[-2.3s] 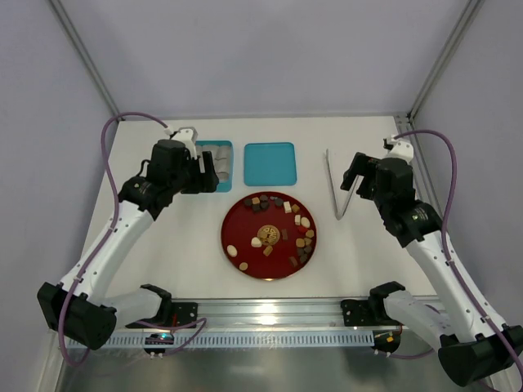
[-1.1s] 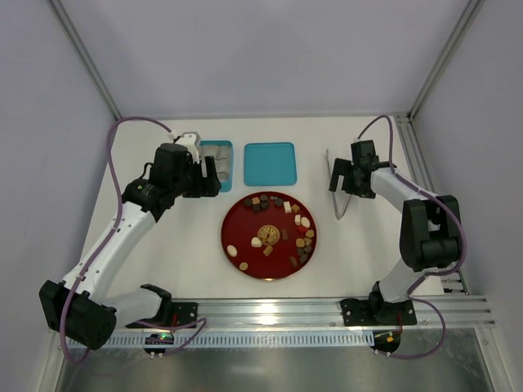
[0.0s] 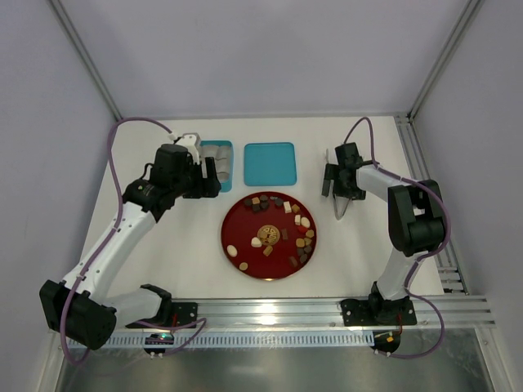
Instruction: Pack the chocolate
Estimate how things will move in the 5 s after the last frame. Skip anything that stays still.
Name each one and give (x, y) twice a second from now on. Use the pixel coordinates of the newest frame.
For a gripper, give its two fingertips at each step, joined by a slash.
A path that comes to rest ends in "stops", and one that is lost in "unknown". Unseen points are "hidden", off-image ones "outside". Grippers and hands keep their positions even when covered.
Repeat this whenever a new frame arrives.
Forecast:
metal tongs: (339, 185) (338, 185) (340, 182) (338, 178) (337, 177) (323, 187) (302, 217) (303, 235) (304, 249) (303, 251) (282, 215)
brown rectangular chocolate: (284, 234) (284, 234) (284, 234) (284, 234) (284, 234) (284, 234) (284, 234) (284, 234) (284, 234) (284, 234) (264, 199)
robot's right gripper: (328, 195)/(351, 198) (332, 196)/(347, 198) (335, 194)/(346, 196) (333, 185)/(346, 187) (334, 184)/(346, 186) (320, 195)/(331, 195) (300, 224)/(310, 222) (300, 248)/(310, 247) (301, 254)/(311, 252) (301, 257)/(309, 256) (284, 234)/(291, 232)

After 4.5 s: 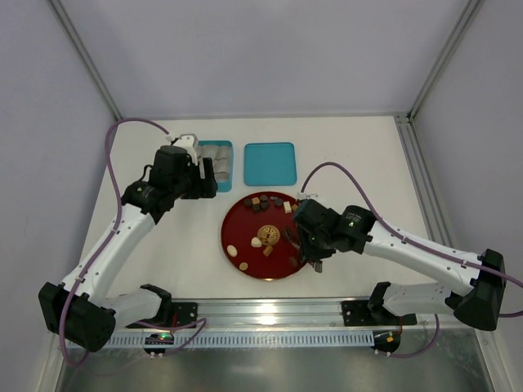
metal tongs: (303, 251) (280, 211) (246, 159) (218, 149) (204, 155) (205, 157) stops
brown rectangular chocolate: (284, 234) (262, 195) (230, 143) (200, 132) (186, 137) (188, 140) (187, 141) (189, 145) (192, 149) (191, 152) (190, 153)
robot's left gripper: (194, 186)/(217, 186) (192, 186)/(215, 185) (171, 164)/(198, 161) (159, 171)/(186, 166) (159, 172)/(187, 168) (160, 175)/(187, 171) stops
robot's right gripper: (301, 257)/(308, 256) (280, 225)/(287, 224) (243, 163)/(249, 162) (219, 156)/(224, 154) (207, 163)/(213, 162) (207, 165)/(212, 164) stops

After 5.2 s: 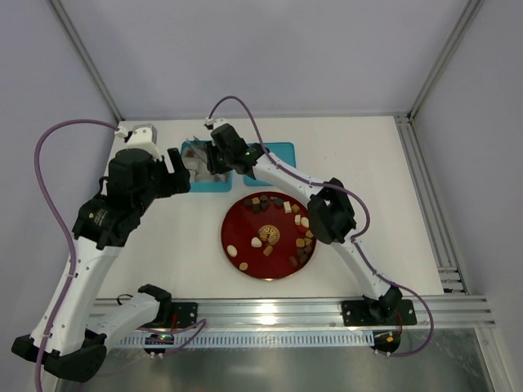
metal tongs: (207, 159) (230, 145) (274, 200) (292, 242) (290, 249) (289, 251) (287, 252) (285, 250) (284, 248) (282, 242) (266, 192)
caramel-coloured chocolate: (264, 236) (264, 236) (264, 236) (264, 236) (264, 236) (264, 236) (264, 236) (263, 234) (262, 233) (262, 227) (247, 176)
robot's right gripper: (208, 167)/(215, 164) (231, 157)/(238, 155) (282, 218)/(290, 216) (291, 249)/(298, 246) (289, 256)/(298, 253) (289, 259)/(297, 255) (288, 260)/(296, 256) (286, 257)/(294, 253) (285, 255)/(291, 252) (282, 246)/(289, 243) (270, 204)/(277, 201)

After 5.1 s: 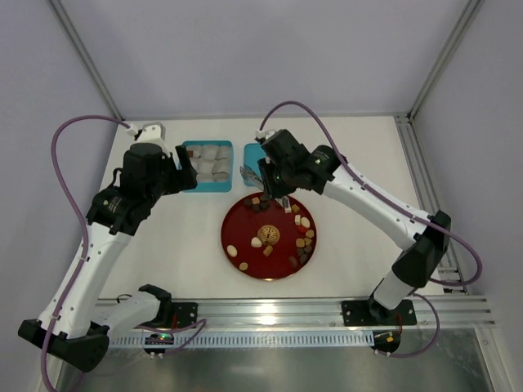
metal tongs: (265, 186) (234, 144) (223, 143) (221, 154) (221, 156) (221, 157) (226, 152) (253, 165) (283, 244) (286, 250) (283, 251)
caramel-coloured chocolate: (245, 171) (217, 128) (207, 127) (206, 139) (206, 143) (210, 152) stops
robot's right gripper: (266, 195)/(273, 192) (235, 152)/(241, 150) (224, 151)/(230, 148) (222, 163)/(228, 161) (221, 165)/(227, 163) (221, 166)/(228, 163) (223, 159)/(230, 156) (254, 179)/(262, 176) (285, 252)/(292, 248) (290, 262)/(299, 257) (283, 261)/(292, 255)

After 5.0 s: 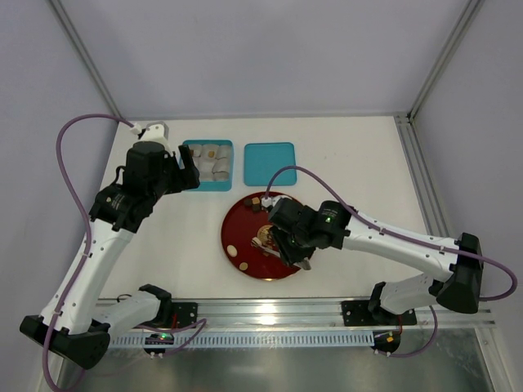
metal tongs: (283, 252) (279, 250) (278, 250) (277, 248) (276, 247) (270, 229) (261, 206) (246, 178) (236, 159) stops
white heart-shaped chocolate: (256, 243) (256, 242) (256, 242) (255, 239) (255, 236) (249, 217) (240, 193) (228, 165) (220, 146) stops
robot's right gripper: (284, 261)/(293, 255) (279, 260)/(288, 254) (277, 259)/(286, 253) (277, 258)/(286, 253) (277, 254)/(284, 250) (276, 246)/(283, 242) (262, 210)/(270, 206) (243, 176)/(250, 173) (235, 163)/(241, 160) stops

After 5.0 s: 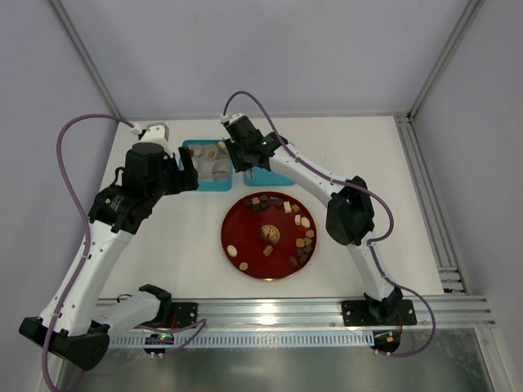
metal tongs: (236, 158) (236, 158) (236, 158) (236, 158) (236, 161) (236, 153) (273, 184) (291, 248) (294, 259) stops
robot's right gripper: (236, 165)/(243, 162) (235, 166)/(243, 162) (235, 166)/(243, 162) (235, 166)/(243, 162) (235, 168)/(244, 164) (236, 161)/(244, 158) (273, 198)/(282, 194) (294, 257)/(303, 252) (293, 268)/(303, 262) stops

